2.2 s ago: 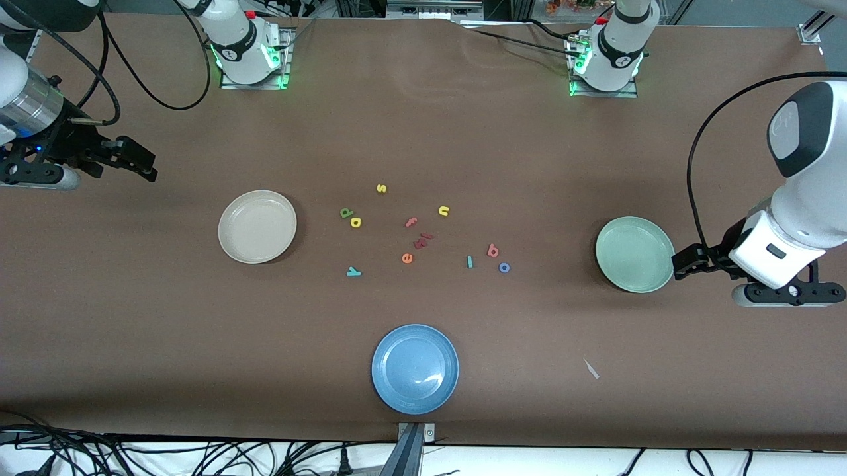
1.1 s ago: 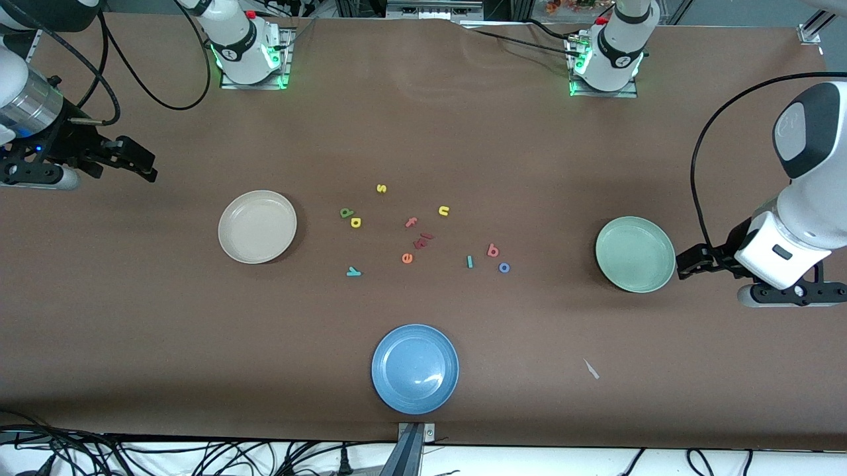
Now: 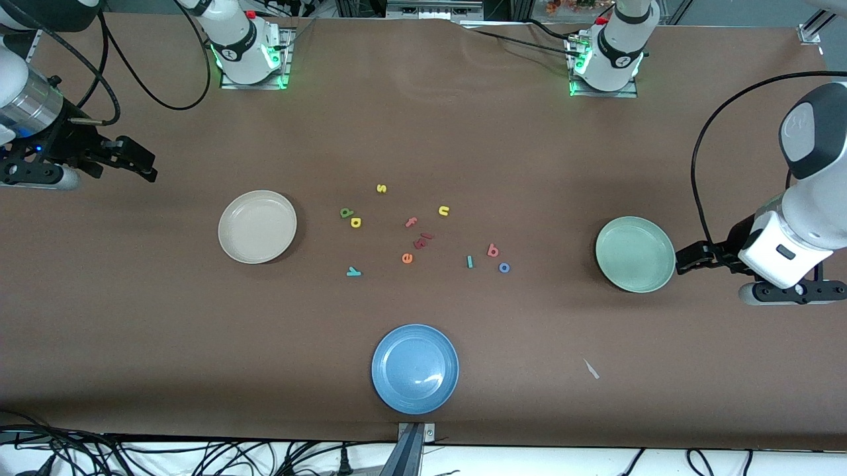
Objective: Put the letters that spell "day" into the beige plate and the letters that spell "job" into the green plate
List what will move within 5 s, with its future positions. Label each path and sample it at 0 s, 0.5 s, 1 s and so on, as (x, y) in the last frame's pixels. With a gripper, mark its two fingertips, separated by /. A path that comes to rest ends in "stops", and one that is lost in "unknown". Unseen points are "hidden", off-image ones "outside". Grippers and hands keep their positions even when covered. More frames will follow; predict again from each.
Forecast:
robot's left gripper: (680, 269)/(729, 268) (680, 269)/(728, 267) (679, 269)/(728, 267) (679, 269)/(728, 267) (679, 269)/(728, 267) (678, 268)/(727, 267) (678, 268)/(727, 267) (679, 268)/(728, 267) (678, 265)/(727, 263) (589, 248)/(632, 243) (521, 279)/(551, 259)
robot's right gripper: (104, 174)/(153, 178) (104, 174)/(153, 178) (104, 174)/(153, 178) (104, 174)/(153, 178) (104, 174)/(153, 178) (104, 174)/(153, 178) (105, 174)/(154, 178) (176, 173)/(224, 170) (264, 193)/(306, 195) (316, 218)/(344, 218) (337, 224)/(359, 223)

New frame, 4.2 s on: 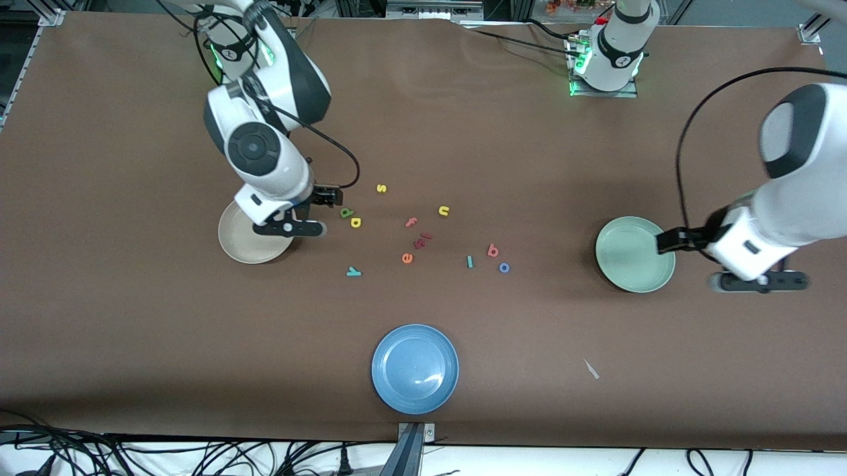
yellow letter d: (356, 222) hidden hidden hidden hidden hidden hidden hidden hidden (265, 227) (265, 227)
robot's left gripper: (660, 249)/(708, 249) (549, 264)/(587, 252) (502, 283)/(529, 262) (495, 284)/(516, 263) (496, 275)/(509, 262) (495, 270)/(505, 260) (497, 268)/(505, 260) (498, 266)/(504, 261) (531, 266)/(538, 260) (636, 260)/(644, 255) (653, 250)/(667, 245)
robot's right gripper: (290, 202)/(329, 203) (329, 222)/(351, 222) (341, 224)/(361, 223) (343, 225)/(363, 224) (347, 224)/(364, 223) (353, 223)/(363, 223) (285, 226)/(295, 225) (253, 224)/(273, 223) (272, 217)/(307, 222) (322, 208)/(345, 228) (338, 206)/(350, 224)

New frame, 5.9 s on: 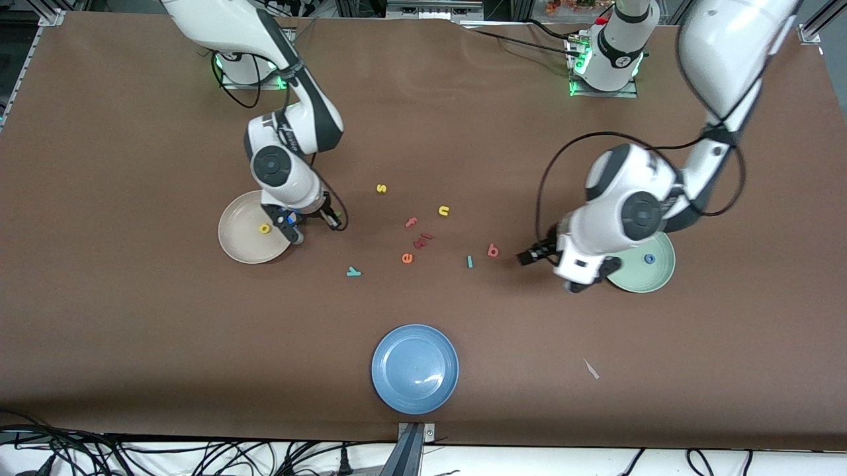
red letter b: (492, 250) hidden hidden hidden hidden hidden hidden hidden hidden hidden (614, 233)
robot's left gripper: (519, 257)/(549, 241) (483, 257)/(511, 247) (482, 253)/(502, 248) (483, 252)/(501, 248) (487, 252)/(497, 250) (509, 257)/(520, 254) (614, 244)/(626, 242) (632, 236)/(643, 235) (620, 243)/(652, 238) (543, 250)/(578, 237) (476, 262)/(507, 251)
robot's right gripper: (326, 213)/(331, 220) (256, 221)/(265, 226) (237, 217)/(262, 228) (253, 229)/(290, 239) (276, 241)/(302, 267) (332, 245)/(344, 276) (343, 258)/(347, 277) (348, 258)/(353, 277) (352, 259)/(356, 277) (354, 265)/(357, 278) (355, 269)/(356, 275)

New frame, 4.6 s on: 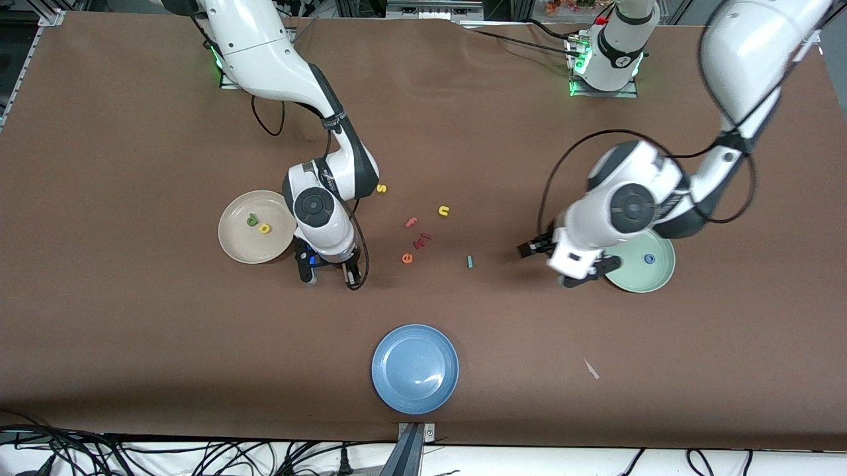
teal letter j: (470, 262) hidden hidden hidden hidden (594, 242) hidden (625, 257) stops
robot's left gripper: (527, 250)/(561, 237) (472, 263)/(502, 253) (459, 271)/(485, 262) (461, 266)/(476, 261) (483, 268)/(485, 267) (577, 246)/(580, 245) (644, 256)/(646, 255) (631, 258)/(646, 254) (658, 270)/(699, 261) (673, 254)/(723, 245) (681, 250)/(732, 246)
robot's right gripper: (354, 265)/(357, 278) (355, 269)/(356, 274) (342, 271)/(343, 276) (294, 256)/(297, 260) (263, 221)/(266, 225) (259, 202)/(272, 216) (241, 204)/(272, 226) (181, 218)/(223, 227) (138, 210)/(189, 207) (114, 207)/(162, 204) (90, 173)/(140, 172)

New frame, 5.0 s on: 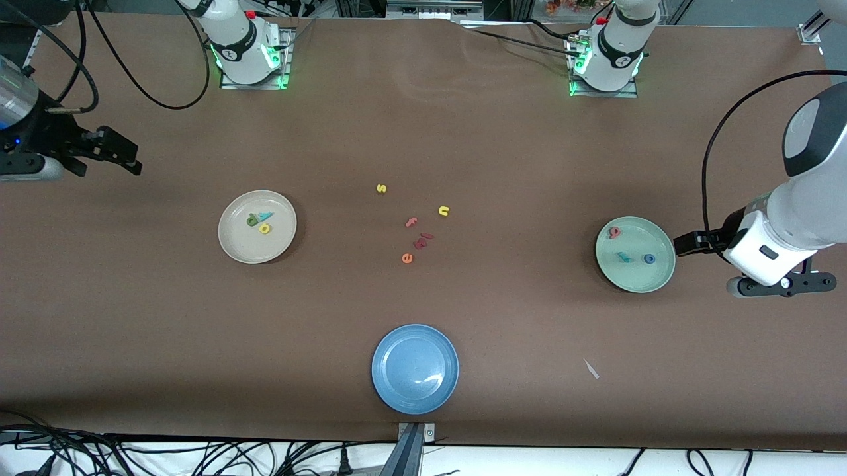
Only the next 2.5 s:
robot's left gripper: (680, 250)/(731, 246) (678, 250)/(729, 246) (667, 258)/(716, 256) (680, 263)/(731, 263) stops

